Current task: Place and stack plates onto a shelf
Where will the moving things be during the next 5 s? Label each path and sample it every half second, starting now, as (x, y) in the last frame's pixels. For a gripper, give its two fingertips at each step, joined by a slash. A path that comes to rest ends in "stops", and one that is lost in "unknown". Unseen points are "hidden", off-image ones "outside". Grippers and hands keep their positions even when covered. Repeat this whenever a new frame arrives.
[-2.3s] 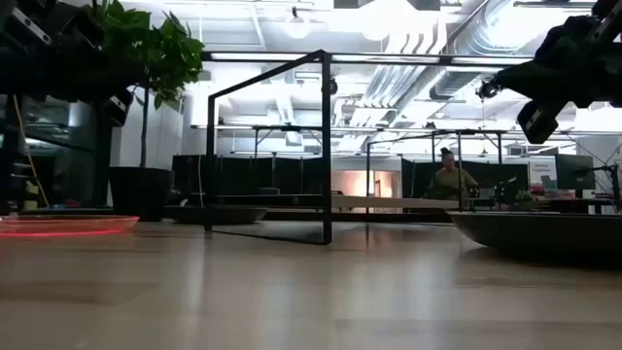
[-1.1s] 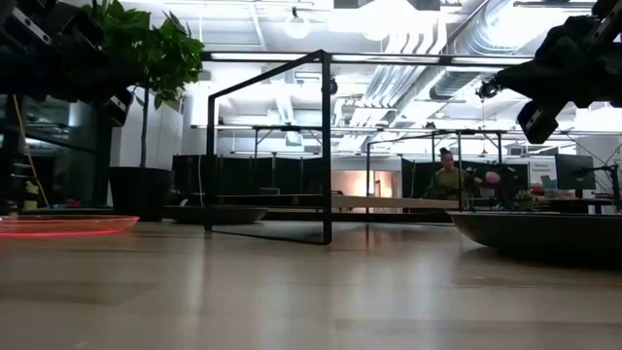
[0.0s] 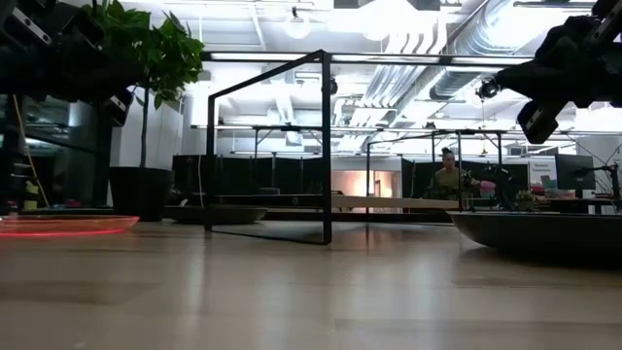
robot's right gripper: (497, 80)/(497, 80) (497, 80)/(497, 80) (497, 80)/(497, 80) (497, 80)/(497, 80) (497, 80)/(497, 80) (497, 80)/(497, 80) (488, 72)/(488, 72) (485, 25)/(485, 25) (501, 127)/(517, 132) (559, 200)/(589, 202) (539, 219)/(565, 224)

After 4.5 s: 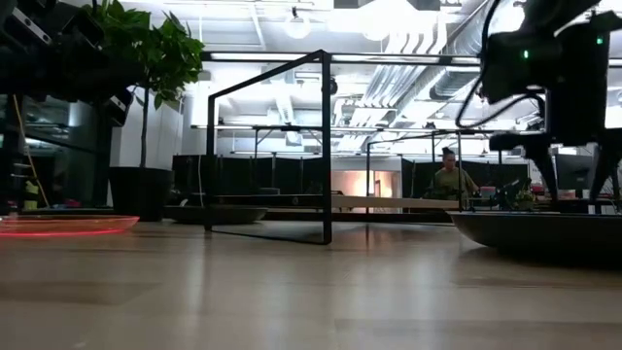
translucent orange plate: hidden hidden hidden (507, 217) (503, 212) (505, 201) (461, 134) (409, 142) (390, 180) (387, 189) (391, 193)
robot's right gripper: (559, 200)/(589, 202) (539, 219)/(565, 224) (541, 230)/(564, 236) (552, 230)/(554, 231) (558, 204)/(558, 204) (562, 195)/(562, 195) (510, 109)/(510, 109) (441, 124)/(441, 124) (422, 179)/(422, 179) (427, 181)/(427, 181) (432, 183)/(432, 183)

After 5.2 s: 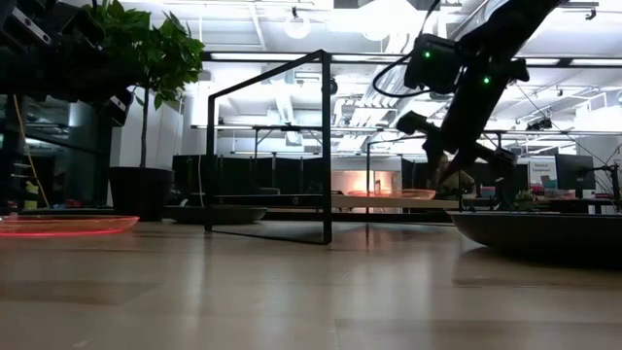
large dark gray plate: (556, 234) (556, 234) (556, 234) (556, 234) (556, 234) (556, 234) (556, 234) (556, 234) (537, 218) (438, 151) (359, 138)
robot's left gripper: (150, 61)/(150, 61) (150, 61)/(150, 61) (150, 61)/(150, 61) (154, 8)/(153, 8) outside (191, 6)/outside (192, 8)/outside (192, 9)/outside (192, 10)/outside (192, 11)/outside (193, 14)/outside
robot's right gripper: (433, 179)/(437, 182) (431, 149)/(448, 158) (443, 64)/(451, 87) (458, 48)/(462, 74) (529, 99)/(539, 120) (575, 161)/(581, 169) (582, 199)/(595, 210) (578, 232)/(591, 240) (593, 205)/(594, 206) (487, 149)/(487, 149) (415, 161)/(415, 161)

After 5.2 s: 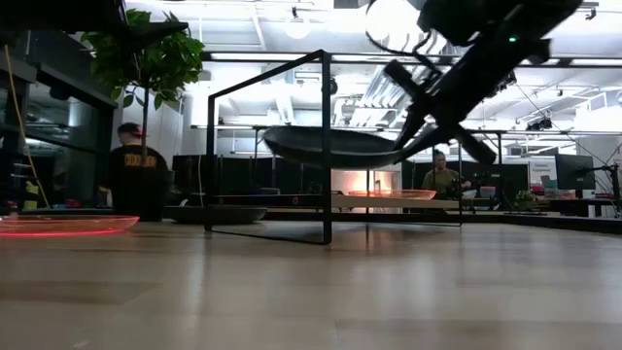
large dark gray plate: (333, 147) (320, 169) (322, 182) stops
translucent orange plate: (58, 226) (58, 226) (58, 226) (58, 226) (58, 226) (58, 226) (58, 226) (60, 222) (61, 217) (109, 137) (221, 35)
robot's left gripper: (193, 15)/outside (193, 15)/outside (193, 15)/outside (193, 16)/outside (195, 21)/outside (107, 102)/(116, 80) (90, 178)/(101, 176) (79, 212)/(86, 218) (86, 216)/(87, 217) (109, 100)/(109, 100) outside
robot's right gripper: (390, 160)/(390, 160) (379, 176)/(380, 176) (371, 162)/(388, 176) (401, 98)/(416, 116) (419, 69)/(432, 88) (417, 77)/(431, 95) (422, 84)/(436, 102) (425, 88)/(439, 105) (425, 89)/(440, 106) (426, 89)/(440, 106) (419, 80)/(433, 98)

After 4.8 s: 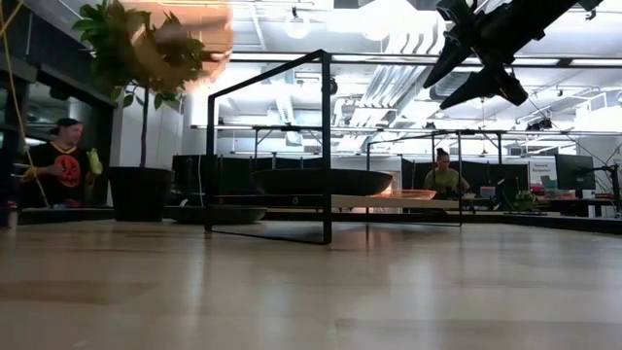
translucent orange plate: (175, 37) (290, 31) (367, 119) (392, 151) (395, 160) (400, 182) (393, 191) stops
robot's left gripper: outside (284, 5)/(284, 5) (362, 103)/(362, 103) (388, 139)/(388, 139) (390, 145)/(390, 145) (387, 142)/(390, 147) (364, 94)/(370, 92) outside outside stops
robot's right gripper: (426, 89)/(440, 106) (406, 20)/(413, 44) outside outside outside outside outside outside/(422, 11) outside/(422, 12) (502, 34)/(512, 68) outside

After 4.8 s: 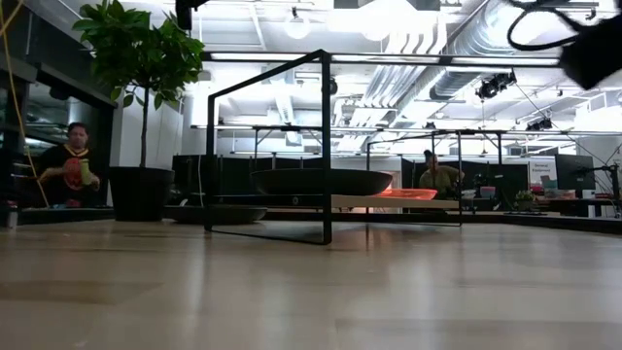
translucent orange plate: hidden hidden hidden hidden hidden hidden (397, 126) (397, 149) (397, 163) (394, 179) (392, 192)
robot's right gripper: outside outside outside outside outside outside (425, 100)/(425, 100) (435, 143)/(435, 143) (433, 156)/(433, 156) (427, 156)/(436, 162) (406, 134)/(425, 150)

